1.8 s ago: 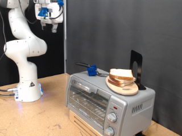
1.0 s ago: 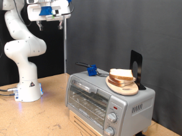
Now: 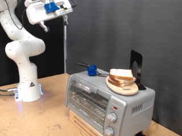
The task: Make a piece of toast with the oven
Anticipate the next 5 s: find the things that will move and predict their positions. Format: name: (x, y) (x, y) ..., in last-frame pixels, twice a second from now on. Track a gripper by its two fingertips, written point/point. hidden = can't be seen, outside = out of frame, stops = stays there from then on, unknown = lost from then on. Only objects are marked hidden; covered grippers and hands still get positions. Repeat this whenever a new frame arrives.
glass toaster oven door: (87, 103) (87, 103) (87, 103) (87, 103) (87, 103) (87, 103) (87, 103) (85, 103) (79, 110) (73, 119) (69, 127)
gripper: (50, 30)/(63, 26) (53, 33)/(66, 28) (55, 47)/(67, 39) (58, 57)/(69, 48) (59, 59)/(70, 50) (59, 77)/(71, 70) (64, 87)/(76, 80) (62, 89)/(73, 82) (44, 97)/(58, 92) (31, 111)/(46, 107) (27, 125)/(44, 121)

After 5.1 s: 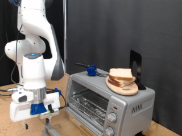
gripper: (29, 127)/(45, 123) (35, 128)/(49, 121) (36, 117)/(49, 109) (42, 112)/(55, 103) (50, 95)/(62, 85) (51, 95)/(63, 84) (53, 80)/(63, 68) (61, 71)/(69, 59) (71, 54)/(77, 47) (74, 51)/(77, 44) (79, 42)/(79, 39)

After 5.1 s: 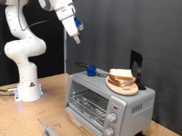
gripper: (79, 42)/(79, 39) (77, 41)/(82, 35) (79, 36)/(84, 32) (79, 40)/(84, 35) (84, 50)/(87, 45) (85, 56)/(88, 51) (87, 62)/(89, 57) (88, 64)/(91, 60) (86, 67)/(89, 63) (88, 69)/(91, 66) (89, 69)/(91, 65)

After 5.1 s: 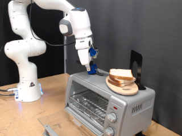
black spatula with blue grip block: (94, 69) (94, 69) (94, 69) (94, 69) (94, 69) (94, 69) (94, 69) (94, 69) (94, 69) (95, 66) (94, 60)
gripper: (89, 69)/(91, 65) (89, 69)/(91, 64) (89, 65)/(91, 59) (88, 65)/(91, 61) (89, 69)/(92, 64) (91, 70)/(93, 66) (91, 71)/(93, 66) (91, 71)/(93, 67) (92, 70)/(93, 68) (92, 69)/(93, 66) (90, 59)/(91, 56)

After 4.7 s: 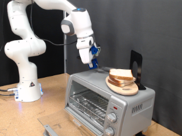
black spatula with blue grip block: (95, 64) (94, 58) (85, 56) (77, 56) (73, 59) (68, 62) (74, 65) (79, 67) (83, 68) (86, 69) (88, 71)
gripper: (92, 65)/(93, 63) (90, 59)/(91, 56) (83, 56)/(85, 54) (68, 58)/(71, 55) (59, 60)/(63, 57) (60, 63)/(64, 60) (66, 66)/(70, 63) (72, 68)/(75, 65) (76, 68)/(79, 66) (79, 70)/(82, 67) (81, 72)/(84, 69)

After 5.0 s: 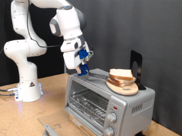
black spatula with blue grip block: (88, 71) (88, 69) (90, 66) (90, 65) (90, 64) (93, 65) (96, 66) (101, 67) (106, 68) (110, 67) (105, 64)
slice of white bread: (121, 74) (121, 74) (121, 74) (121, 74) (121, 74) (122, 74) (122, 74) (122, 74) (124, 75) (126, 73) (123, 69)
gripper: (81, 72)/(84, 69) (82, 70)/(85, 67) (84, 67)/(86, 64) (84, 65)/(86, 62) (84, 64)/(86, 61) (84, 65)/(87, 62) (89, 66)/(93, 63) (95, 67)/(98, 64) (101, 68)/(104, 65) (103, 68)/(106, 65) (100, 64)/(103, 61)

